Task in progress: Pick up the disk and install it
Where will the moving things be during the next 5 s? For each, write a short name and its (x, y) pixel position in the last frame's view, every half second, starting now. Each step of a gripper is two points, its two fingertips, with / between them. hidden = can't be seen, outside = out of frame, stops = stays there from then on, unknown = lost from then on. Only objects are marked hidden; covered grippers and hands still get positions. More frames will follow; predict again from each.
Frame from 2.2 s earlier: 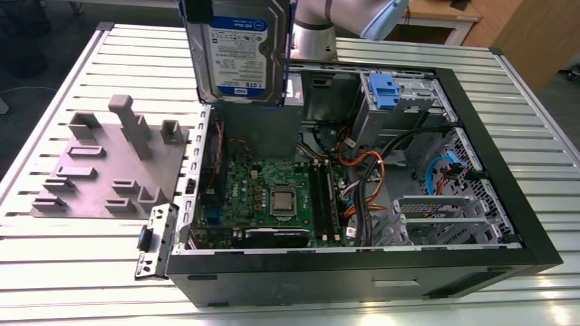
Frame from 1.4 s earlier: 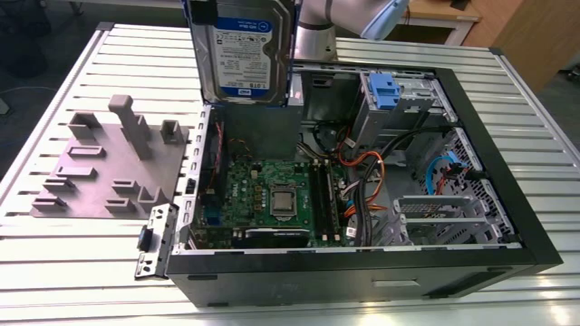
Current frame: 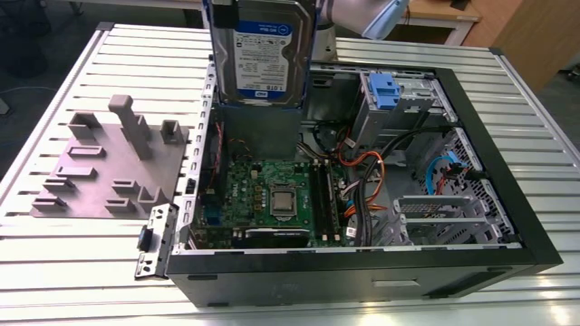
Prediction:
hard disk in blue caddy: (261, 49) (269, 51) (278, 52) (287, 54) (297, 55) (307, 56) (317, 57) (326, 58) (334, 59) (342, 60) (348, 61)
gripper: (235, 13)/(231, 26) (238, 16)/(235, 29) (247, 18)/(244, 31) (260, 19)/(258, 33) (270, 21)/(269, 35) (281, 23)/(280, 36) (290, 24)/(290, 37) (299, 25)/(299, 39) (307, 26)/(308, 40) (316, 27)/(317, 41) (324, 29)/(326, 42)

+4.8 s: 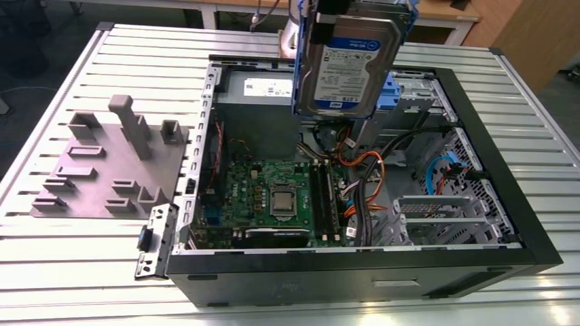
hard disk in blue caddy: (347, 61) (350, 61) (352, 62) (354, 63) (355, 64) (356, 65) (356, 67) (357, 69) (357, 71) stops
gripper: (321, 28)/(323, 42) (327, 29)/(329, 43) (328, 29)/(330, 43) (329, 30)/(330, 43) (329, 31)/(331, 44) (329, 31)/(331, 45) (329, 33)/(331, 47) (330, 35)/(332, 49) (330, 38)/(332, 52) stops

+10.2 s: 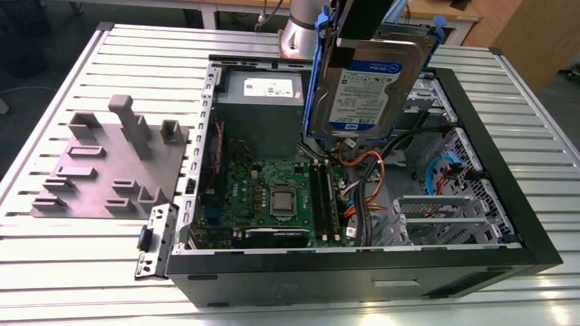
hard disk in blue caddy: (365, 81) (365, 81) (366, 82) (367, 85) (370, 92) (373, 102) (379, 110) (391, 116) (406, 120) (416, 126) (426, 132)
gripper: (338, 48)/(341, 64) (338, 48)/(341, 64) (338, 49)/(341, 64) (339, 51)/(342, 67) (341, 59)/(344, 75) (343, 68)/(346, 85) (348, 76)/(351, 95) (361, 82)/(365, 101) (378, 87)/(383, 106) (384, 95)/(389, 115) (390, 103)/(396, 124)

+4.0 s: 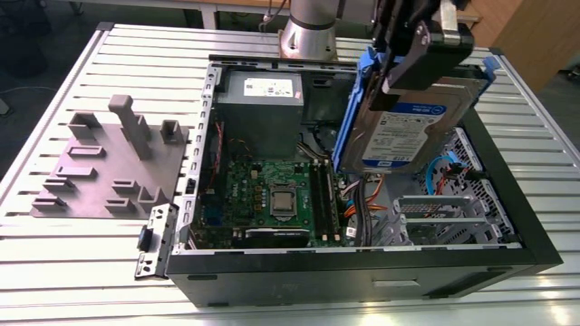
hard disk in blue caddy: (406, 120) (416, 126) (426, 132) (436, 138) (447, 145) (455, 150) (463, 154) (471, 157) (479, 159) (487, 161) (489, 164)
gripper: (378, 87)/(383, 106) (384, 95)/(389, 115) (390, 103)/(396, 124) (402, 109)/(409, 130) (416, 114)/(423, 135) (424, 119)/(432, 140) (431, 123)/(440, 145) (441, 125)/(450, 147) (451, 127)/(461, 149) (459, 130)/(469, 151) (461, 133)/(472, 154)

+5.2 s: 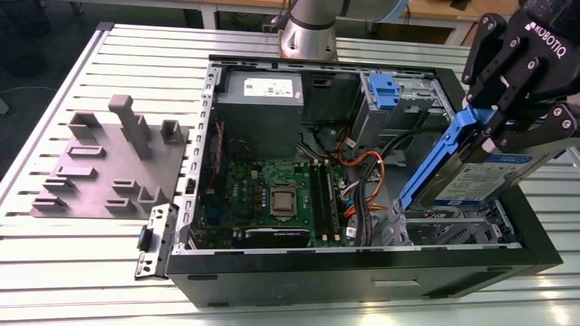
hard disk in blue caddy: (489, 165) (487, 167) (485, 169) (483, 171) (481, 173) (479, 175) (477, 176) (476, 178) (474, 179) (453, 198) (431, 216)
gripper: (462, 134)/(472, 155) (463, 137)/(473, 158) (461, 140)/(471, 161) (459, 143)/(469, 164) (458, 145)/(467, 166) (456, 148)/(465, 169) (456, 148)/(465, 169) (456, 148)/(465, 169) (456, 148)/(465, 169) (454, 146)/(466, 172) (451, 150)/(462, 177)

